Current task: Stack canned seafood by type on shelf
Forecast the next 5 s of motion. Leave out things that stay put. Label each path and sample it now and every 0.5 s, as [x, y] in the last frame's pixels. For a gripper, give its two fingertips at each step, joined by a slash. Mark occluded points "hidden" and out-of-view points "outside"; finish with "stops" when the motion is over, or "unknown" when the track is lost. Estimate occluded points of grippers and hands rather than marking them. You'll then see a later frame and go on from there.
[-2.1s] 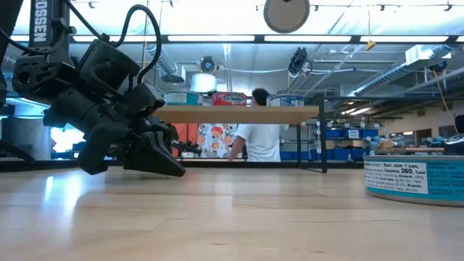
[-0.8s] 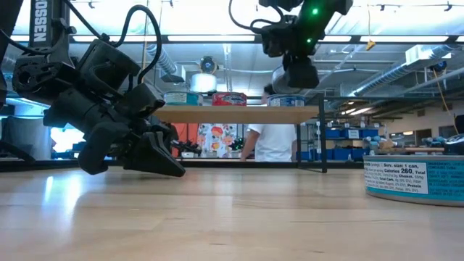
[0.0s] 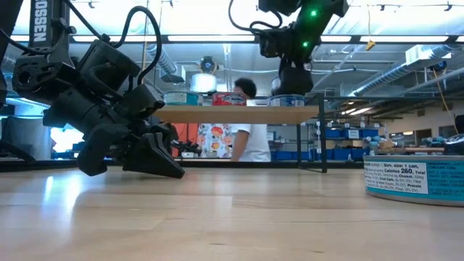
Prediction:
robot's left gripper: [181, 176]/[181, 176] [181, 177]/[181, 177] [181, 177]/[181, 177] [181, 177]/[181, 177] [181, 177]/[181, 177] [183, 173]/[183, 173] [187, 156]/[187, 156] stops
robot's right gripper: [281, 92]/[280, 75] [281, 92]/[281, 75] [283, 93]/[284, 79] [283, 88]/[284, 74] [301, 52]/[301, 51] [374, 52]/[374, 53] outside outside outside outside outside

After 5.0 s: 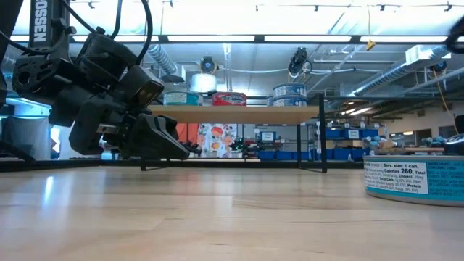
red tuna can: hidden hidden [356, 170] [353, 170] [345, 170] [289, 169] [287, 169] [271, 169] [259, 169] stops
robot's left gripper: [186, 157]/[186, 157] [187, 156]/[186, 156] [187, 156]/[187, 156] [187, 157]/[186, 157] [189, 154]/[189, 154] [195, 149]/[195, 149] [219, 143]/[218, 143] [231, 139]/[229, 141] [228, 142]/[223, 146] [236, 149]/[231, 156] [234, 151]/[228, 160]
robot's right gripper: outside [456, 161]/[456, 161] [346, 156]/[346, 156] [348, 130]/[348, 130] [382, 182]/[382, 182] [314, 159]/[314, 159] [318, 151]/[318, 151] [314, 163]/[314, 163] [287, 155]/[287, 155] [286, 154]/[286, 154] [283, 151]/[283, 151]

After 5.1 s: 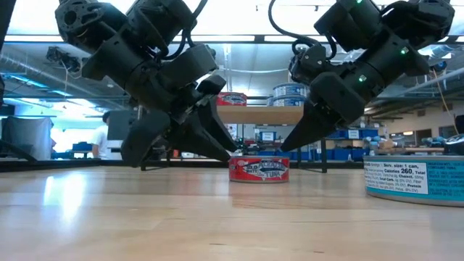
red tuna can: [259, 169] [259, 169] [252, 169] [248, 169] [236, 165] [240, 146] [251, 117] [250, 103] [244, 92] [238, 102] [241, 137]
robot's left gripper: [234, 150]/[228, 159] [234, 151]/[228, 160] [233, 152]/[227, 160] [228, 158]/[222, 166] [226, 161]/[226, 161] [230, 132]/[230, 132] [241, 79]/[241, 79] [237, 73]/[237, 73] [234, 48]/[234, 48] [239, 42]/[239, 42] [243, 37]/[243, 37]
robot's right gripper: [282, 150]/[282, 150] [281, 148]/[281, 148] [279, 164]/[279, 164] [268, 158]/[268, 158] [264, 102]/[264, 102] [294, 58]/[293, 59] [294, 62]/[293, 64] [283, 83]/[283, 86] [274, 65]/[271, 65] [272, 52]/[268, 58] [267, 46]/[267, 55]

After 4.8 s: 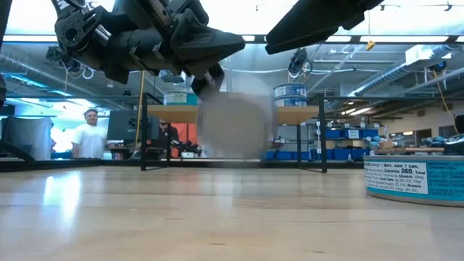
red tuna can: [236, 128] [249, 149] [262, 170] [258, 173] [250, 170] [240, 164] [229, 147] [223, 148] stops
robot's left gripper: [241, 41]/[241, 41] [237, 67]/[237, 67] [219, 150]/[219, 150] [223, 154]/[223, 154] [237, 164]/[237, 164] [240, 163]/[240, 163] [236, 170]/[236, 170] [221, 175]/[221, 175] [196, 153]/[196, 153] stops
robot's right gripper: [269, 44]/[268, 52] [280, 59]/[276, 70] [267, 157]/[266, 157] [281, 114]/[280, 115] [291, 173]/[291, 173] [268, 148]/[268, 148] [253, 122]/[253, 122] [251, 124]/[251, 125] [251, 93]/[252, 99] [240, 100]/[242, 107] [238, 124]/[237, 127]

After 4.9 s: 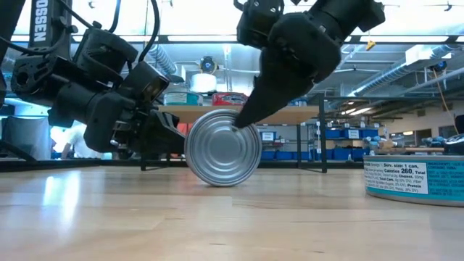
red tuna can: [223, 148] [221, 148] [219, 148] [223, 114] [228, 71] [231, 51] [231, 66] [231, 81] [230, 83] [229, 85] [229, 87]
robot's right gripper: [239, 124]/[238, 127] [236, 123]/[235, 126] [235, 121]/[234, 124] [245, 94]/[244, 98] [250, 62]/[251, 58] [243, 47]/[244, 36] [241, 68]/[240, 58] [238, 87]/[237, 74] [232, 80]/[234, 64] [231, 85]/[233, 73] [230, 87]/[235, 78]

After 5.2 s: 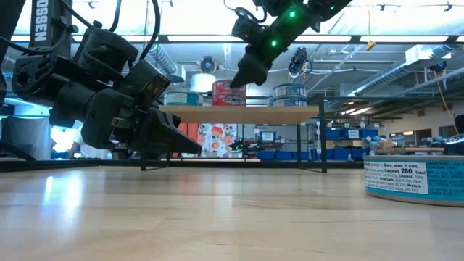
teal tuna can: [429, 181] [429, 181] [429, 181] [429, 181] [422, 181] [360, 177] [360, 177] [348, 176] [314, 174] [291, 173] [291, 173]
robot's left gripper: [199, 150]/[198, 150] [199, 150]/[198, 150] [199, 149]/[199, 149] [214, 124]/[214, 124] [221, 132]/[221, 132] [221, 134]/[221, 133] [235, 126]/[235, 126] [250, 122]/[250, 122] [247, 135]/[247, 135] [246, 140]/[245, 140] [252, 153]/[252, 153]
robot's right gripper: [230, 86]/[235, 77] [246, 63]/[245, 62] [332, 86]/[330, 87] [415, 147]/[414, 147] [399, 163]/[398, 163] [312, 139]/[312, 139] [401, 129]/[400, 129] [420, 181]/[419, 181] [333, 154]/[332, 154] [333, 127]/[333, 127] [330, 175]/[329, 175]

